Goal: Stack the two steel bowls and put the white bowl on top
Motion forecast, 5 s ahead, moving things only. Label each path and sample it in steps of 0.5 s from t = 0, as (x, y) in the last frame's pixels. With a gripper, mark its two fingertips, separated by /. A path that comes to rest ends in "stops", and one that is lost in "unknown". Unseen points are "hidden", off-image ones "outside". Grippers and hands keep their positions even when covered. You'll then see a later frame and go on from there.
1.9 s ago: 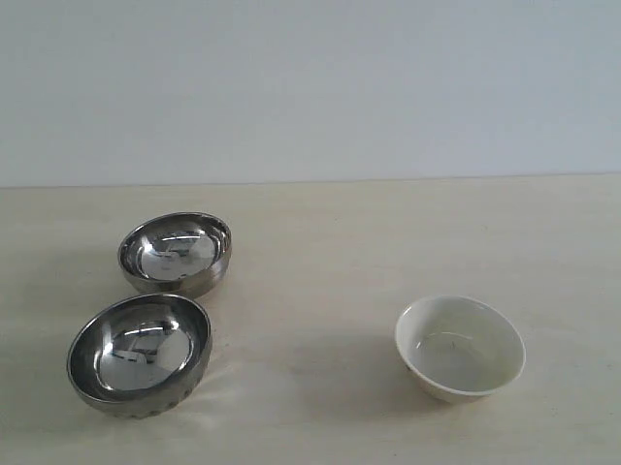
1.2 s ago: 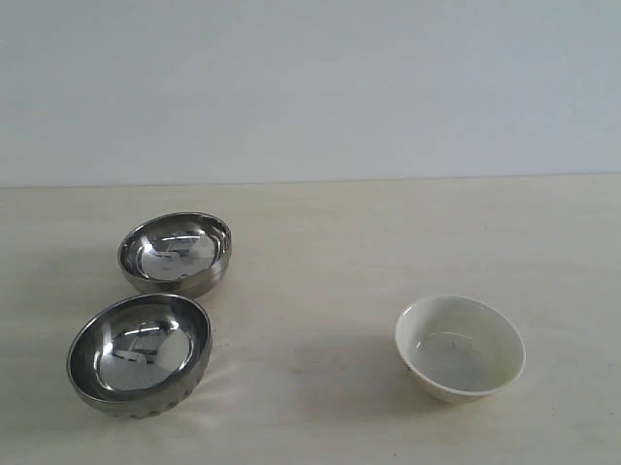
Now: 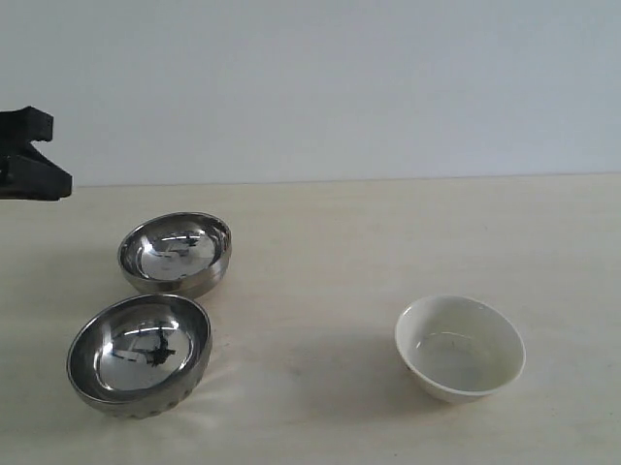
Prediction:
smooth steel bowl: (176, 255) (176, 255) (186, 254) (241, 248) (295, 242) (308, 284) (304, 320) (306, 335) (305, 346) (306, 351) (307, 355)
robot's left gripper: (57, 188)/(64, 185) (105, 261)/(145, 251) (128, 259)/(152, 256) (143, 217)/(146, 217) (254, 207)/(258, 207) (260, 276)/(264, 276) (251, 304)/(255, 304) (268, 307)/(271, 308) (260, 321)/(263, 321) (247, 321)/(276, 325) (220, 261)/(249, 263)

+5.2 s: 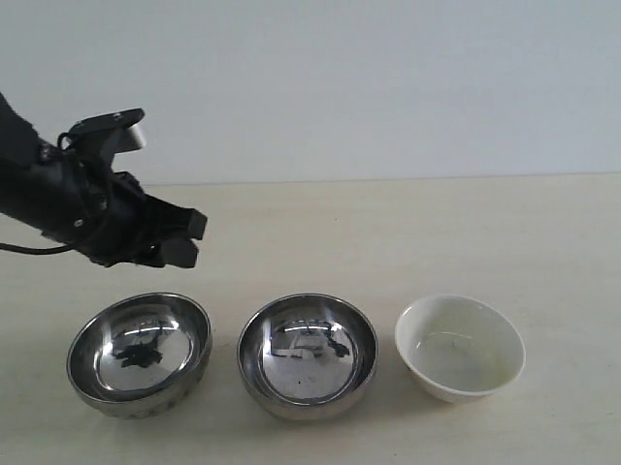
steel bowl with dimpled base: (140, 356) (140, 356) (140, 356) (140, 356) (140, 356) (145, 351) (188, 299) (238, 279) (269, 282) (294, 318) (290, 330)
robot's left gripper: (167, 259)/(197, 259) (92, 310)/(124, 310) (63, 312)/(97, 314) (66, 352)/(99, 354) (79, 359)/(90, 359) (84, 341)/(88, 341) (127, 287)/(131, 286) (194, 265)/(197, 265) (219, 279)/(222, 279) (244, 305)/(247, 305) (240, 318)/(244, 318)

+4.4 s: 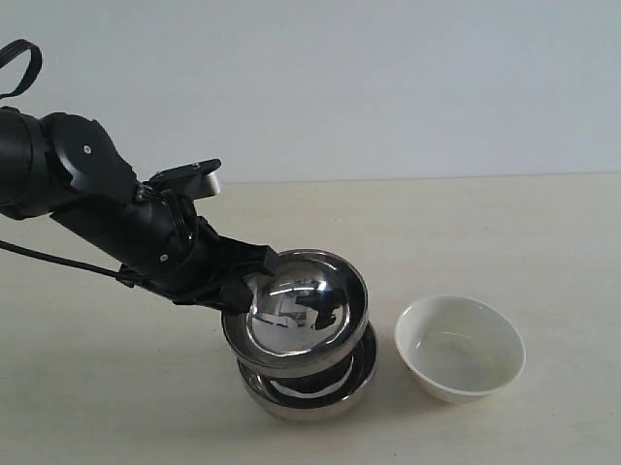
smooth steel bowl: (308, 357) (299, 357) (297, 357) (291, 355) (288, 355) (285, 355) (281, 356) (279, 357) (277, 358) (274, 361) (273, 362)
steel bowl with dimpled base: (295, 315) (290, 329) (288, 330) (290, 339) (287, 339) (284, 339) (280, 339) (277, 336) (273, 333) (269, 340) (270, 339)
robot's left gripper: (244, 305)/(247, 304) (240, 316)/(244, 316) (239, 317)/(243, 318) (226, 316)/(257, 317) (217, 304)/(247, 308) (217, 308)/(233, 310) (219, 310)/(230, 312) (223, 323)/(227, 324) stops

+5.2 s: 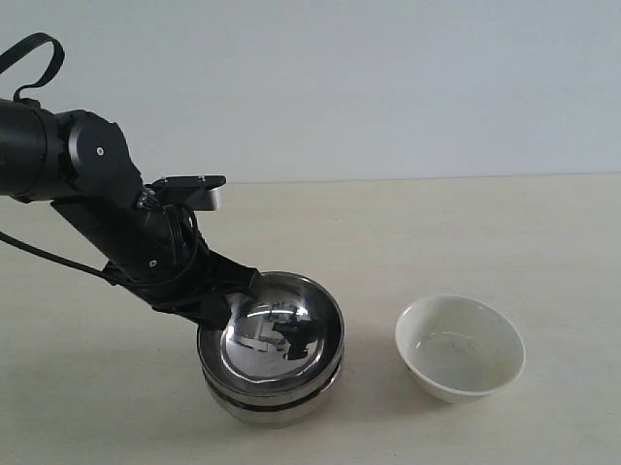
robot's left gripper: (221, 323)/(225, 323) (208, 322)/(238, 326) (202, 294)/(232, 300) (200, 302)/(222, 307) (203, 313)/(224, 318) (212, 316)/(216, 317) (217, 319)/(221, 320) (215, 319)/(224, 321) (202, 316)/(232, 322) (210, 314)/(213, 314) (221, 301)/(225, 301)

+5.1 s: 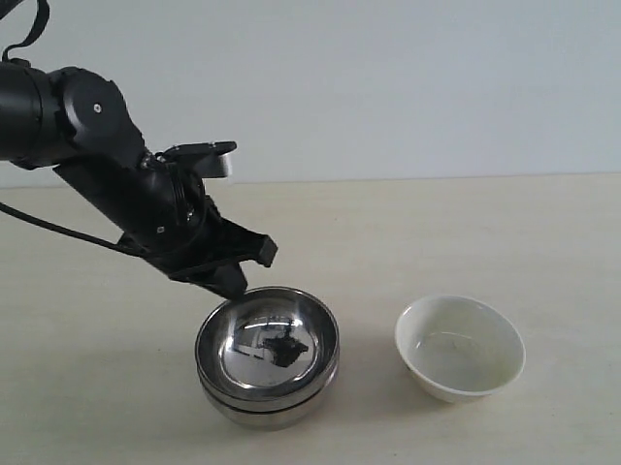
white bowl: (460, 349) (460, 349) (460, 349) (452, 348) (457, 345) (447, 307) (385, 281) (333, 291) (301, 312) (270, 332) (262, 345)
robot's left gripper: (237, 295)/(240, 296) (339, 250)/(387, 264) (378, 293)/(422, 313) (396, 320)/(422, 332) (418, 323)/(421, 325) (409, 272)/(413, 273) (353, 238)/(356, 238) (248, 275)/(251, 275) (222, 301)/(225, 301) (226, 311)/(229, 312) (218, 308)/(242, 310)

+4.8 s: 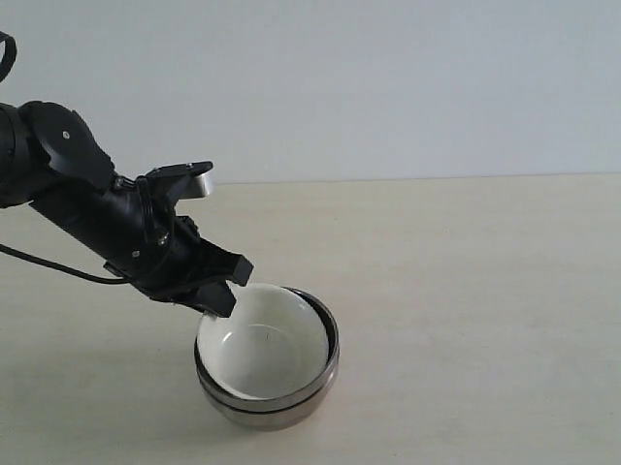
robot's left gripper: (223, 308)/(234, 310) (218, 307)/(243, 310) (217, 300)/(243, 302) (217, 284)/(233, 285) (215, 291)/(218, 292) (214, 327)/(217, 328) (212, 294)/(215, 294) (179, 204)/(182, 204) (22, 179)/(25, 178) outside outside

